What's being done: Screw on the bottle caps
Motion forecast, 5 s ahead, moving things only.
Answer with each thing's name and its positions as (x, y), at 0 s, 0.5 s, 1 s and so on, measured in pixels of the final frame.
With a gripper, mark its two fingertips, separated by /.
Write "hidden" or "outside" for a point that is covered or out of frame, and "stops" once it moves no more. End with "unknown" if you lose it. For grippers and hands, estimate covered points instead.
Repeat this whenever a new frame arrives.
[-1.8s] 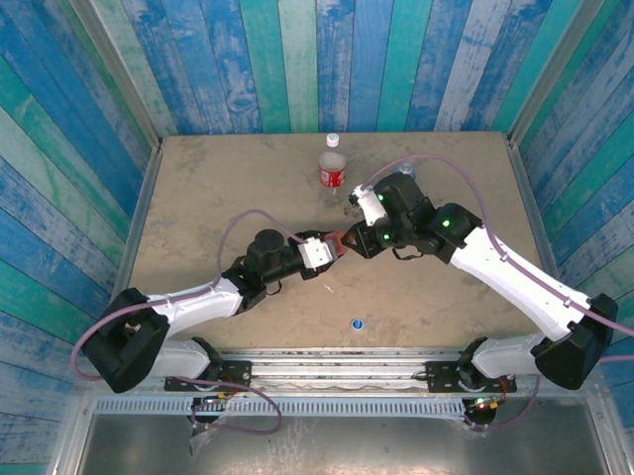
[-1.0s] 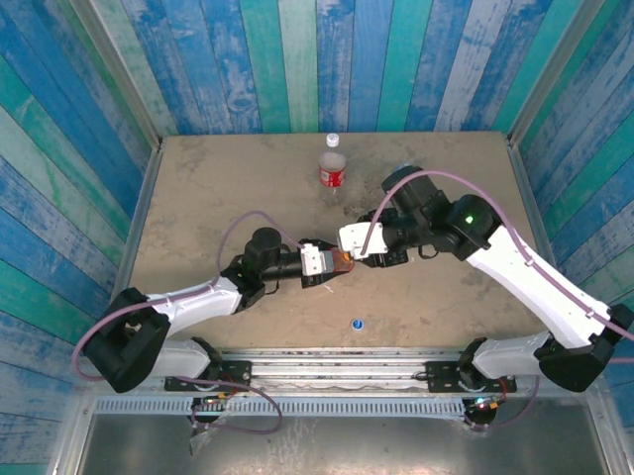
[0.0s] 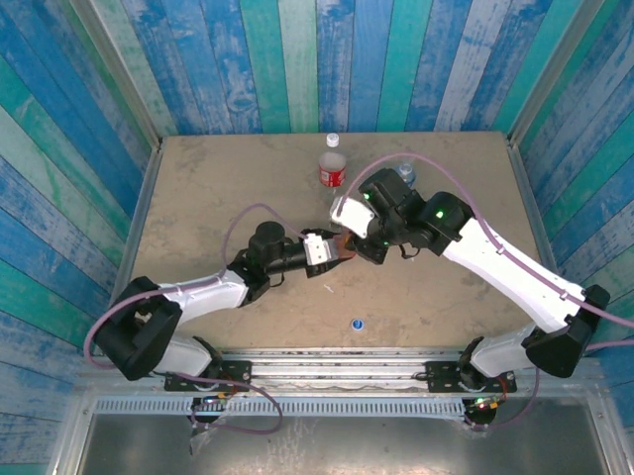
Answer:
orange bottle cap: (351, 240) hidden hidden hidden (345, 243) hidden hidden (343, 242) (343, 242) (341, 236) (342, 228)
robot's right gripper: (347, 246)/(351, 236) (345, 245)/(358, 232) (349, 252)/(348, 234) (349, 253)/(346, 241) (340, 242)/(349, 237) (353, 260)/(358, 237) (348, 252)/(346, 242) (342, 246)/(346, 237) (340, 248)/(350, 241) (342, 251)/(353, 230) (327, 237)/(333, 226)

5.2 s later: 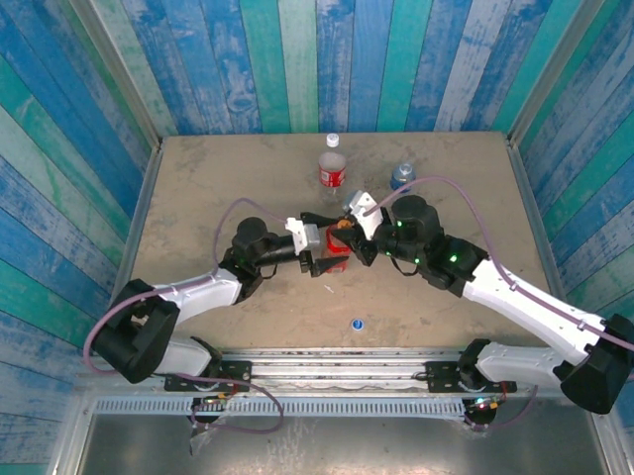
red-label bottle: (338, 247) (362, 200) (366, 188) stops
orange bottle cap: (344, 226) (367, 173) (370, 161) stops
clear blue-label bottle: (401, 181) hidden (401, 181) (401, 181) (401, 181) (400, 182) (400, 183) (391, 211) (369, 250) (344, 264) (336, 261)
robot's left gripper: (339, 223)/(347, 257) (317, 232)/(333, 262) (311, 226)/(330, 255) (312, 225)/(331, 254) (318, 222)/(336, 251) (319, 221)/(337, 251) (319, 221)/(337, 250) (319, 217)/(339, 245) (330, 229)/(344, 259) (330, 238)/(343, 269) (331, 244)/(343, 270)
robot's right gripper: (332, 231)/(339, 221) (359, 175)/(368, 169) (359, 160)/(369, 154) (355, 154)/(386, 137) (411, 141)/(445, 135) (400, 160)/(420, 156) (402, 165)/(410, 163) (400, 190)/(408, 187) (348, 249)/(354, 242) (338, 252)/(343, 245) (332, 250)/(337, 243)

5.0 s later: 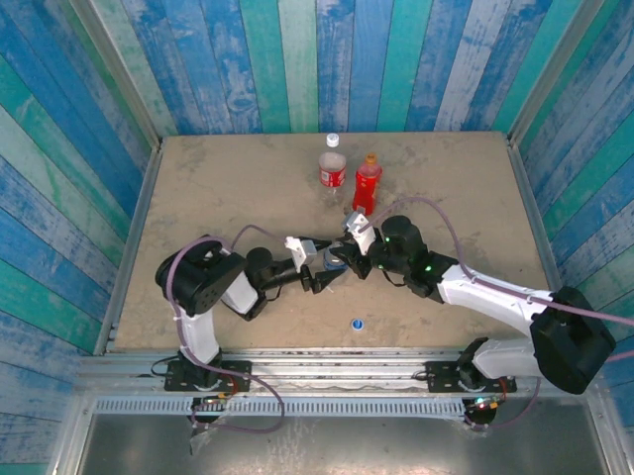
blue bottle cap: (357, 324) (357, 324) (357, 324) (357, 324) (357, 324) hidden (356, 321) (343, 277) (337, 248) (337, 250) hidden
robot's right gripper: (332, 250)/(337, 243) (331, 251)/(336, 244) (329, 257)/(342, 238) (347, 280)/(367, 258) (357, 328)/(370, 315) (353, 330)/(363, 319) (354, 325)/(361, 317) (342, 279)/(350, 271) (336, 254)/(344, 246) stops

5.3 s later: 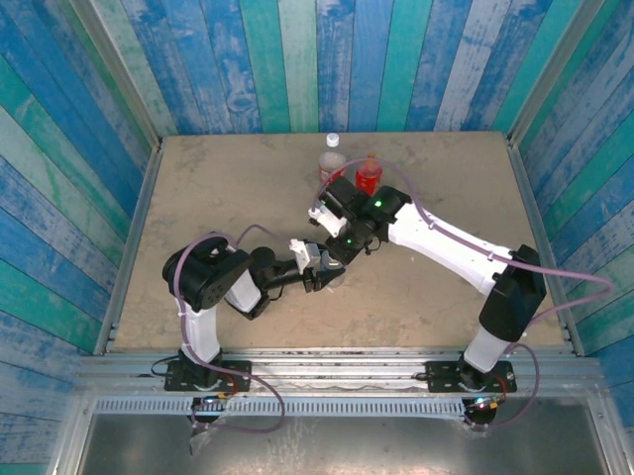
robot's right gripper: (332, 256)/(338, 249) (330, 258)/(338, 248) (326, 252)/(338, 238) (336, 249)/(341, 244) (335, 251)/(339, 248) (336, 252)/(340, 248) (335, 253)/(340, 249) (337, 267)/(342, 263) (335, 248)/(340, 244) (338, 259)/(342, 256) (334, 248)/(340, 244)

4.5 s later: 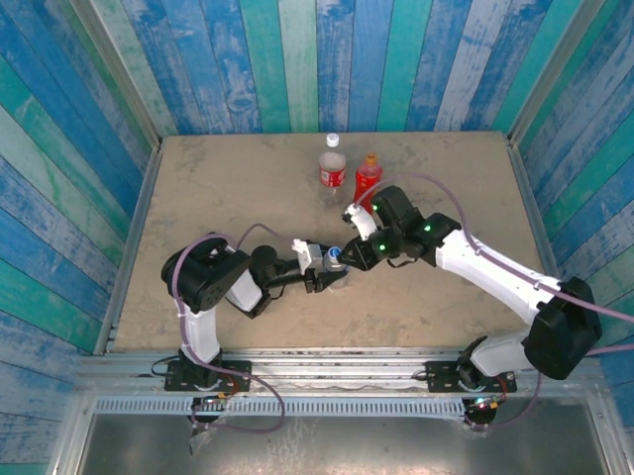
clear blue-label bottle: (335, 264) (335, 264) (335, 264) (337, 267) (338, 269) (338, 269) (337, 268) (336, 268) (336, 268) (332, 249) (328, 238)
blue bottle cap: (335, 252) (335, 253) (335, 253) (342, 258) (347, 262) (347, 261) (347, 260) (346, 259) (346, 260) (346, 240) (342, 230)
robot's left gripper: (339, 251)/(346, 272) (339, 250)/(346, 271) (339, 251)/(346, 271) (343, 252)/(349, 274) (350, 261)/(354, 284) (349, 259)/(354, 283) (350, 255)/(355, 283) (349, 259)/(353, 282) (349, 261)/(352, 285) (341, 239)/(350, 261) (330, 221)/(342, 241)
robot's right gripper: (338, 260)/(342, 257) (334, 248)/(340, 244) (337, 272)/(341, 269) (342, 273)/(350, 251) (343, 274)/(345, 254) (342, 271)/(343, 260) (341, 268)/(342, 256) (341, 276)/(343, 251) (343, 267)/(344, 251) (342, 246)/(346, 237) (336, 226)/(350, 220)

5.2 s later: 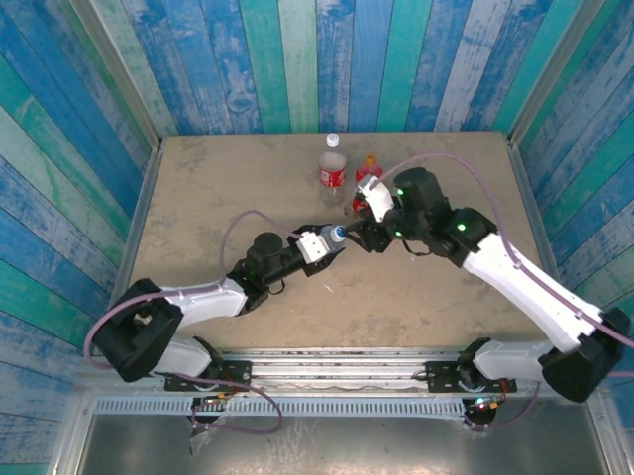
clear blue-label bottle: (326, 240) (323, 248) (319, 255) (316, 262) (313, 242) (321, 258) (321, 264) (316, 256) (318, 240) (322, 253) (322, 257)
blue bottle cap: (339, 233) (336, 240) (332, 248) (329, 255) (329, 235) (335, 252) hidden (330, 249) (333, 233) (335, 247) hidden
robot's left gripper: (331, 227)/(343, 248) (328, 240)/(338, 262) (325, 245)/(335, 268) (326, 248)/(335, 271) (316, 226)/(329, 245) (328, 242)/(336, 265) (330, 251)/(337, 275) (324, 239)/(334, 261) (324, 221)/(335, 241) (332, 241)/(338, 265) (332, 245)/(338, 269)
robot's right gripper: (343, 231)/(358, 215) (344, 255)/(344, 236) (337, 259)/(333, 241) (332, 259)/(330, 249) (327, 236)/(334, 232) (344, 254)/(349, 232) (338, 270)/(334, 254) (332, 256)/(333, 245) (327, 231)/(340, 225) (335, 263)/(334, 239) (334, 260)/(332, 250)

